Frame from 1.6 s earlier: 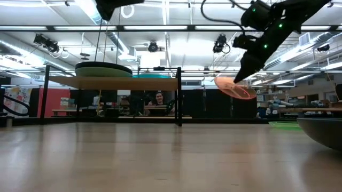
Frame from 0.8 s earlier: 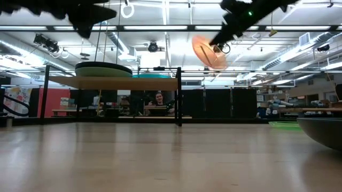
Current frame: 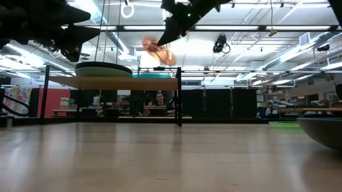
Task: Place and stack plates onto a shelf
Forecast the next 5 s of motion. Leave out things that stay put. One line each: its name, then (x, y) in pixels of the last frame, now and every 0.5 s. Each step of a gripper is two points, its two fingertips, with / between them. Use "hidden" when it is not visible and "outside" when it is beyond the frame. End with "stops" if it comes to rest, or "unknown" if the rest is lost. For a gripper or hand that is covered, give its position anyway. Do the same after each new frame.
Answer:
translucent orange plate: (159, 51) (156, 58) (154, 64) (155, 66) (154, 70) (153, 76) stops
robot's right gripper: (158, 44)/(158, 44) (153, 53)/(153, 52) (153, 60)/(153, 60) (155, 62)/(155, 62) (155, 61)/(155, 61) (154, 61)/(156, 61) (149, 57)/(151, 56) (145, 43)/(148, 44) (212, 15)/(206, 25) (287, 34)/(267, 44) (333, 97)/(304, 102)

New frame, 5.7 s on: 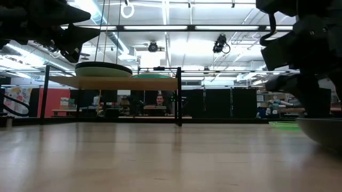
dark grey plate: (330, 133) (337, 131) (302, 124) (172, 97) (135, 68) (131, 59) (128, 54) (126, 50) (124, 50) (123, 50) (126, 45)
robot's left gripper: (99, 31)/(90, 17) (99, 31)/(90, 17) (99, 31)/(90, 17) (111, 25)/(108, 12) (115, 28)/(118, 23) (111, 31)/(115, 28) (105, 33)/(111, 31) (106, 32)/(107, 32) stops
robot's right gripper: outside/(327, 136) outside (284, 114)/(283, 115) (196, 85)/(197, 85) (171, 67)/(172, 68) (169, 62)/(170, 62) (165, 55)/(166, 55) (163, 52)/(164, 53) (158, 49)/(162, 52) (151, 35)/(157, 39) outside/(178, 4)

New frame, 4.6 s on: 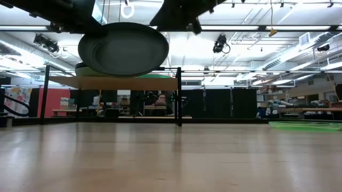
dark grey plate: (123, 50) (127, 44) (123, 33) (115, 36) (111, 44) (110, 49) (109, 51) (108, 55) (103, 66) stops
robot's left gripper: (106, 32)/(107, 32) (106, 29)/(106, 29) (98, 24)/(98, 24) (89, 29)/(89, 29) (86, 33)/(86, 33) (87, 37)/(87, 37) (87, 38)/(87, 38) (87, 38)/(88, 38) (84, 38)/(88, 39) (82, 39)/(89, 39) (92, 35)/(99, 35)
robot's right gripper: (151, 28)/(157, 32) outside/(186, 2) outside/(197, 4) (191, 6)/(193, 13) stops

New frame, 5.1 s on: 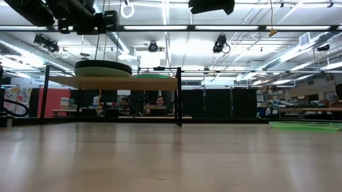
translucent green plate: (306, 126) (306, 126) (306, 126) (306, 126) (306, 126) (306, 126) (306, 126) (306, 126) (303, 125) (297, 124) (291, 123)
robot's left gripper: (99, 33)/(105, 33) (118, 21)/(123, 19) (129, 12)/(131, 8) stops
robot's right gripper: (190, 7)/(193, 13) (195, 13)/(197, 19) (222, 42)/(223, 44) (270, 64)/(271, 62) (277, 73)/(280, 73) (275, 98)/(278, 99) (274, 112)/(278, 112) (275, 122)/(279, 120) (277, 130)/(281, 127) (278, 129)/(279, 128) (278, 128)/(278, 128)

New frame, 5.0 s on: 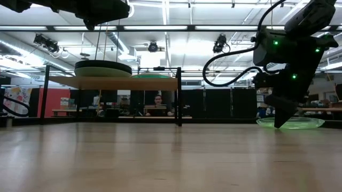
translucent green plate: (291, 123) (277, 121) (250, 103) (217, 71) (198, 46) (183, 35) (175, 22) (159, 28) (155, 48) (152, 62) (153, 64)
robot's right gripper: (278, 128)/(278, 128) (266, 121)/(266, 121) (240, 97)/(240, 97) (212, 60)/(212, 60) (194, 33)/(194, 33) (182, 23)/(182, 23) (176, 10)/(176, 10) (159, 15)/(159, 15) (146, 46)/(146, 46) (149, 54)/(149, 54) (149, 54)/(149, 54)

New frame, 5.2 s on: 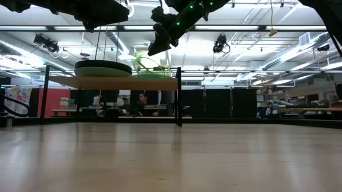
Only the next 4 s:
translucent green plate: (153, 64) (152, 75) stops
robot's left gripper: (128, 17)/(129, 12) (128, 17)/(129, 12) (129, 16)/(130, 11) outside outside outside (88, 9)/(85, 4) (89, 26)/(87, 23) (92, 37)/(91, 34)
robot's right gripper: (149, 54)/(149, 54) (150, 55)/(152, 55) (147, 53)/(151, 53) (142, 21)/(143, 22) outside outside outside outside (276, 8)/(276, 9)

